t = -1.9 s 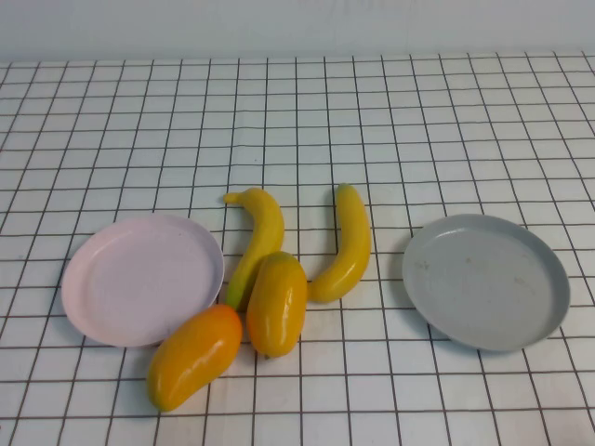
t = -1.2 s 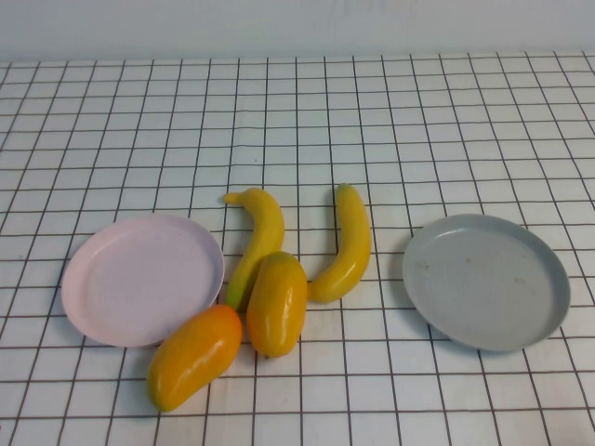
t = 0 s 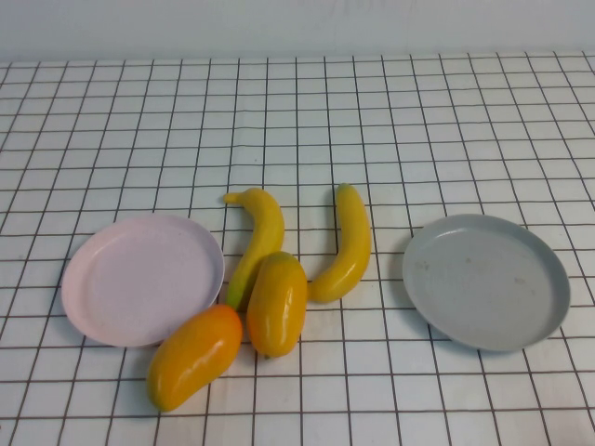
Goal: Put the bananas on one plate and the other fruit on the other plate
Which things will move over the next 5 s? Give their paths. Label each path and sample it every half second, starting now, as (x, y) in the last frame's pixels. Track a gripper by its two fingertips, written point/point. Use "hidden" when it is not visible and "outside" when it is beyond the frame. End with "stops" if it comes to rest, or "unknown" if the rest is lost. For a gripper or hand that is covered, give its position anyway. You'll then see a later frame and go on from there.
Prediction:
orange mango: (194, 357) (194, 357) (194, 357) (194, 357) (194, 357) (194, 357) (193, 356) (189, 356) (105, 254) (102, 273) (110, 278)
robot's left gripper: outside outside outside (28, 362)/(28, 362) (42, 324)/(43, 324) (152, 331)/(204, 375) (184, 324)/(231, 363) (188, 326)/(226, 358) (98, 219)/(147, 242) (83, 249)/(130, 259) (91, 252)/(146, 265)

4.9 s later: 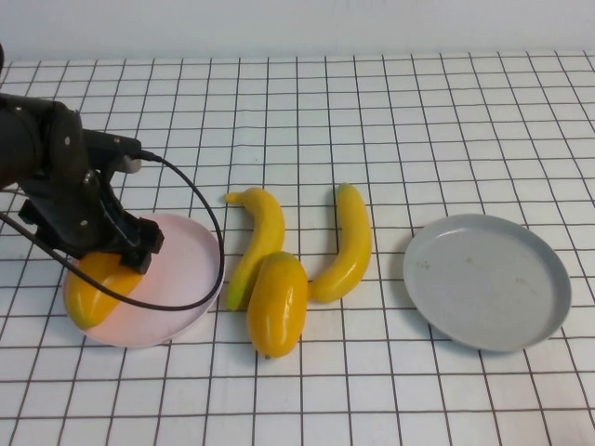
orange mango: (107, 278) (122, 281) stops
yellow-orange mango: (277, 304) (277, 304) (277, 304) (277, 304) (276, 305) (274, 303) (257, 266) (200, 230) (178, 247) (189, 267) (192, 266)
robot's left gripper: (90, 254)/(140, 266) (104, 187)/(164, 196) (247, 231)/(310, 251) (252, 262)/(310, 283) (250, 266)/(307, 285) (254, 273)/(307, 291) (269, 262)/(308, 274) (178, 159)/(222, 174) (172, 219)/(211, 233) (168, 222)/(222, 247) (187, 109)/(250, 126)

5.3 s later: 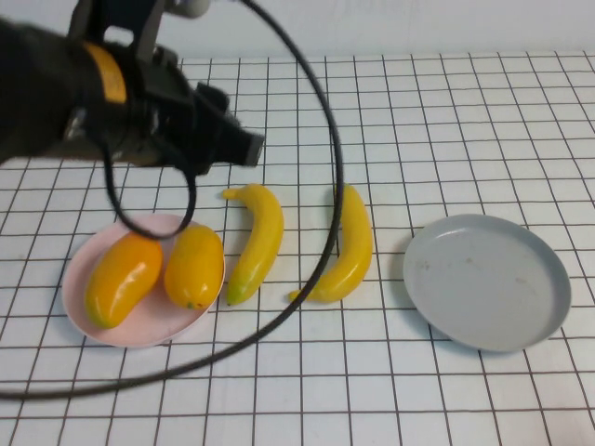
robot's left gripper: (199, 121)/(226, 129) (98, 244)/(99, 245) (16, 310)/(16, 310) outside outside outside stops
robot's right gripper: outside outside outside outside outside outside outside outside outside outside (508, 323)/(508, 323)

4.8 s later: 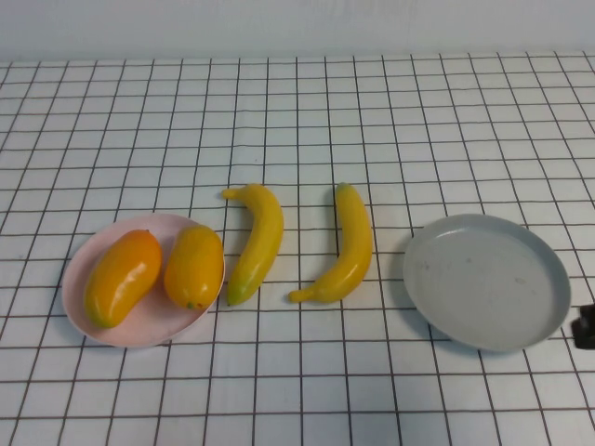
yellow banana: (259, 240) (259, 240) (259, 240) (259, 240) (259, 240) (259, 240) (259, 240) (259, 240) (265, 243) (325, 253) (398, 263)
yellow banana: (348, 249) (348, 249) (352, 246) (372, 228) (489, 262) (520, 277) stops
robot's right gripper: (581, 337)/(581, 337) (414, 274)/(432, 269) (332, 226)/(373, 222) (352, 233)/(378, 228) (469, 240)/(499, 233) (510, 259)/(554, 252) (381, 182)/(424, 174) (261, 202)/(300, 194) (254, 235)/(289, 228) (264, 166)/(292, 160) (430, 249)/(464, 244)

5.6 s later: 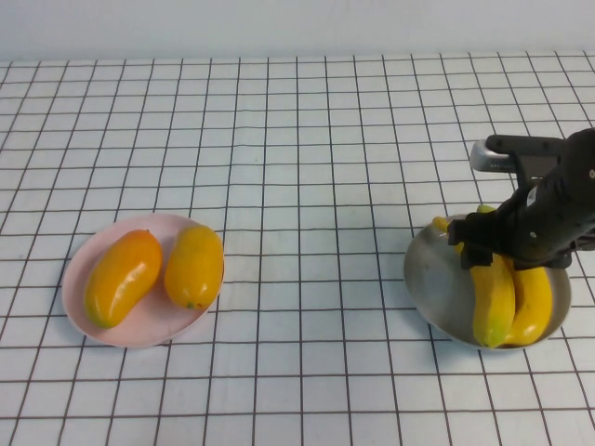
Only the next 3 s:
robot's right gripper: (467, 261)/(511, 263) (516, 203)/(524, 204) outside outside outside outside outside

